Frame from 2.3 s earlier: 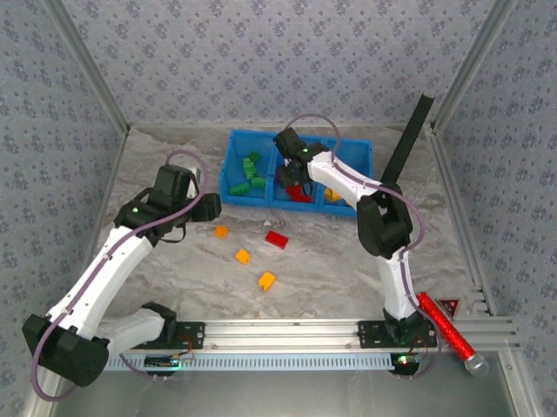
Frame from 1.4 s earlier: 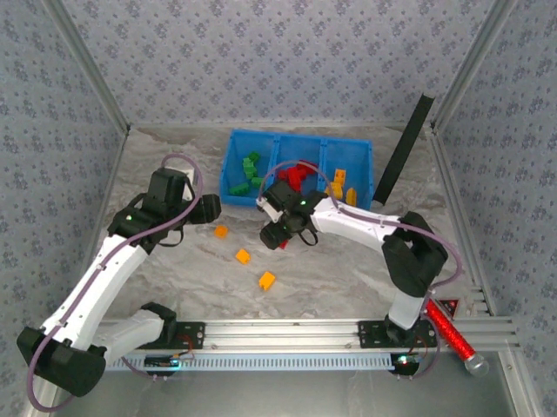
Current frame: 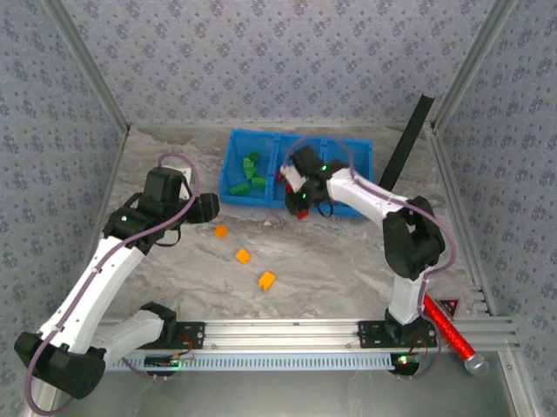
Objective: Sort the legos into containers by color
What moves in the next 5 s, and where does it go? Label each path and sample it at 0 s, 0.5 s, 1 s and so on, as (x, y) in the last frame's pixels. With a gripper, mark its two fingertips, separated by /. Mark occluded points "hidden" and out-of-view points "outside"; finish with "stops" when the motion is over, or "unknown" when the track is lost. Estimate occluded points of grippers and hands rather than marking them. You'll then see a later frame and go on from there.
red lego brick: (298, 211) (299, 191) (297, 183) (295, 175) stops
robot's right gripper: (292, 209)/(298, 205) (286, 158)/(293, 155) (291, 169)/(299, 166) (291, 170)/(301, 167) (295, 171)/(309, 165) (279, 235)/(297, 226) (255, 280)/(276, 261) (259, 288)/(274, 270) (275, 278)/(283, 269) (333, 182)/(345, 180) (339, 168)/(350, 165)

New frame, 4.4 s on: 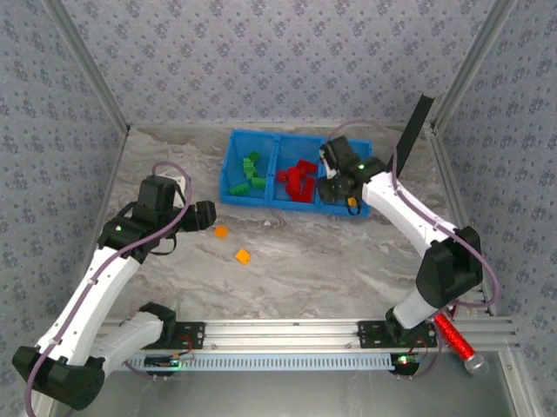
robot's left gripper: (185, 212)/(210, 210) (184, 211)/(210, 209) (182, 212)/(209, 209) (182, 211)/(208, 208) (178, 210)/(207, 208) (172, 217)/(205, 215) (171, 223)/(203, 220) (168, 223)/(201, 220) (169, 211)/(202, 207) (179, 201)/(211, 197) (182, 200)/(214, 196)
robot's right gripper: (325, 192)/(337, 189) (339, 169)/(351, 166) (340, 170)/(358, 165) (339, 163)/(359, 160) (263, 234)/(282, 218) (240, 254)/(253, 233) (238, 258)/(250, 240) (243, 251)/(250, 241) (290, 201)/(298, 196) (341, 168)/(350, 166) (343, 161)/(353, 160)

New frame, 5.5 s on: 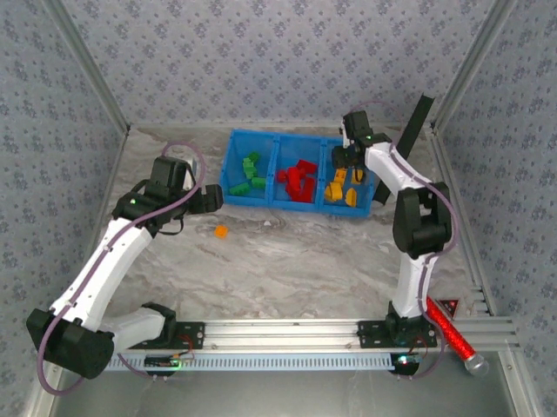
small orange lego brick: (221, 231) (221, 231) hidden hidden hidden hidden hidden hidden hidden (344, 173) (344, 173)
robot's left gripper: (184, 199)/(216, 195) (169, 199)/(202, 195) (149, 215)/(184, 209) (144, 210)/(180, 207) (138, 211)/(176, 209) (145, 207)/(181, 204) (165, 200)/(198, 199) (170, 193)/(202, 193) (172, 192)/(204, 192) (167, 194)/(199, 194) (162, 215)/(192, 214)
robot's right gripper: (339, 160)/(353, 159) (265, 193)/(286, 179) (221, 230)/(235, 208) (215, 241)/(227, 219) (218, 233)/(225, 221) (249, 220)/(254, 213) (323, 164)/(332, 162) (341, 176)/(351, 176) (335, 174)/(354, 174) (332, 169)/(364, 163) (367, 211)/(401, 215)

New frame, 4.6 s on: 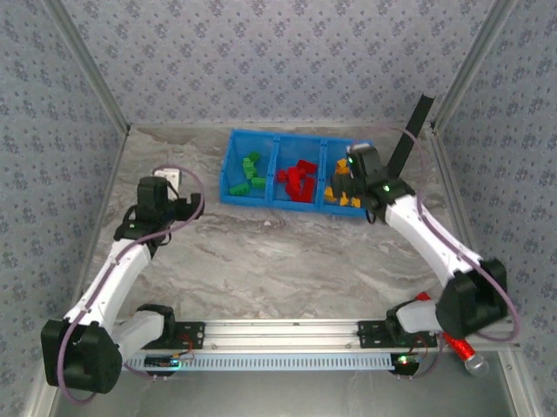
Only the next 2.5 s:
robot's left gripper: (164, 196)/(196, 197) (161, 213)/(191, 213) (157, 202)/(186, 200) stops
robot's right gripper: (340, 181)/(373, 175) (372, 212)/(405, 218) (385, 210)/(418, 218) (378, 202)/(409, 205) (372, 198)/(402, 198) (371, 198)/(401, 198)

